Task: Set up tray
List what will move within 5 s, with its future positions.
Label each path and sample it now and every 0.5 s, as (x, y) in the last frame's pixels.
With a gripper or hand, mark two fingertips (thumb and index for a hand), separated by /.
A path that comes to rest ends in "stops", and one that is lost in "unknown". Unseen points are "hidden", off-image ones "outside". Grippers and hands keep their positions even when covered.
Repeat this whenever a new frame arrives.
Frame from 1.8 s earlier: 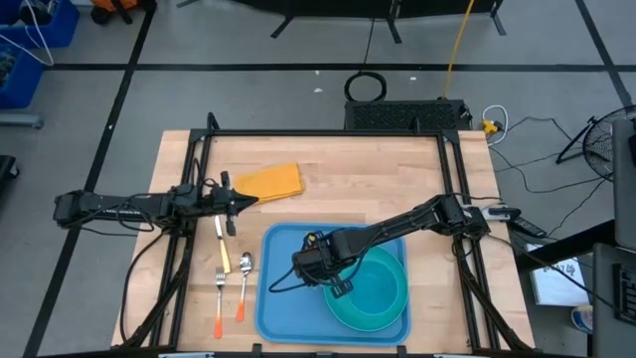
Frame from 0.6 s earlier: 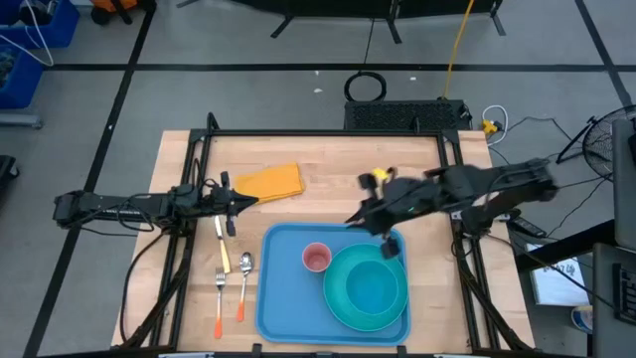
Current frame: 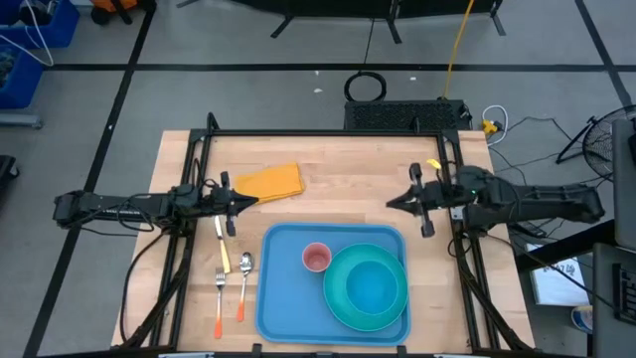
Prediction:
yellow cloth napkin: (268, 184) (268, 184) (268, 184) (268, 184) (268, 184) (269, 184) (270, 184) (271, 184) (276, 183) (283, 182) (289, 181)
human hand: outside outside outside (266, 355)/(274, 347) (275, 356)/(287, 349) (281, 356)/(295, 351) (280, 356)/(293, 353) (278, 356)/(292, 355) outside outside outside
robot's left gripper: (259, 200)/(259, 200) (254, 184)/(254, 185) (266, 173)/(266, 173) (297, 158)/(297, 164) (306, 160)/(295, 174) (305, 166)/(295, 173) (303, 170)/(295, 176) (301, 176)/(300, 177) (305, 170)/(305, 170) (307, 140)/(307, 140) (283, 155)/(283, 155)

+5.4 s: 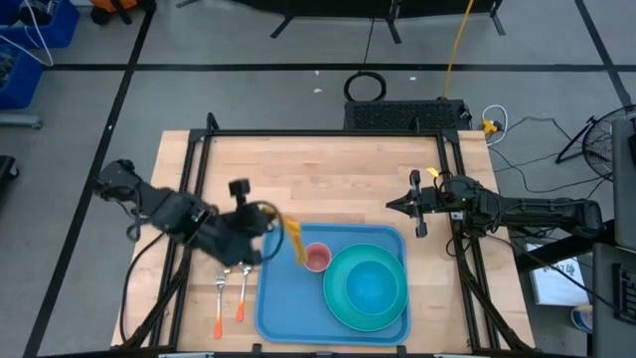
yellow cloth napkin: (292, 237) (279, 297) (283, 296) (290, 278) (288, 274) (286, 269) (285, 266) (285, 266) (285, 266) (286, 269) (289, 281)
robot's left gripper: (277, 215)/(277, 215) (259, 283)/(259, 283) (275, 283)/(275, 283) (280, 255)/(280, 255) (274, 243)/(274, 245) (267, 244)/(270, 255) (290, 295)/(291, 309) (293, 300)/(293, 313) (283, 293)/(283, 306) (284, 295)/(284, 308) (289, 315)/(289, 316)

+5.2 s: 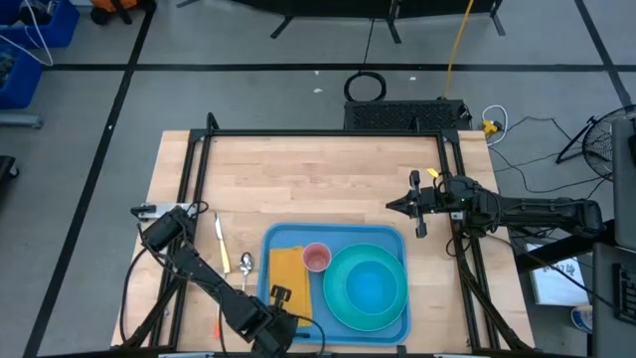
orange-handled spoon: (243, 285) (243, 285) (243, 285) (243, 285) (243, 285) hidden hidden hidden (243, 284) (263, 285) (282, 286)
robot's left gripper: (284, 322)/(284, 323) (287, 317)/(285, 328) (260, 295)/(263, 307) (235, 281)/(243, 285) (240, 274)/(254, 281) (236, 277)/(251, 283) (233, 277)/(247, 283) (239, 278)/(246, 281) (245, 279)/(246, 280) (252, 276)/(253, 276) (287, 280)/(288, 280)

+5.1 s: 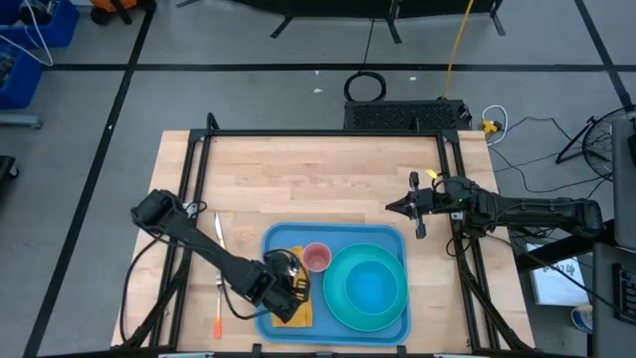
robot's left gripper: (292, 284)/(292, 284) (297, 291)/(298, 291) (299, 284)/(300, 285) (296, 284)/(300, 285) (242, 268)/(250, 272) (211, 303)/(228, 308) (205, 300)/(223, 304) (209, 296)/(223, 300) (207, 290)/(221, 292) (215, 291)/(228, 294) (217, 293)/(226, 295)

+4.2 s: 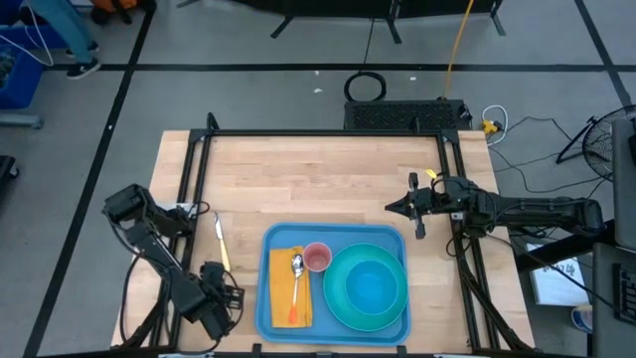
orange-handled fork: hidden hidden hidden hidden (265, 296) (277, 291) stops
robot's left gripper: (209, 290)/(223, 293) (214, 291)/(227, 293) (219, 294)/(225, 295) (224, 295)/(226, 295) (270, 286)/(270, 286) (286, 276)/(287, 277) (286, 279)/(286, 279) (284, 280)/(284, 280) (282, 278)/(286, 279) (274, 276)/(283, 279) (223, 258)/(233, 259)

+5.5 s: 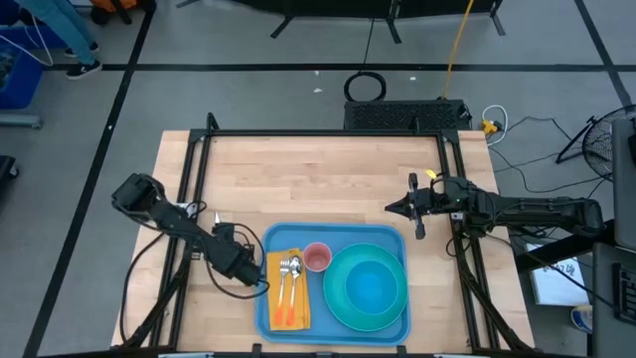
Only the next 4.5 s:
cream-handled knife: (224, 243) (224, 243) (224, 243) (224, 243) (224, 243) (224, 243) (224, 243) (224, 243) (218, 243) (198, 247)
robot's left gripper: (214, 249)/(224, 249) (228, 256)/(236, 260) (248, 261)/(254, 269) (257, 271)/(256, 281) (245, 265)/(245, 275) (229, 255)/(238, 258) (232, 241)/(241, 241) (229, 241)/(238, 239) stops

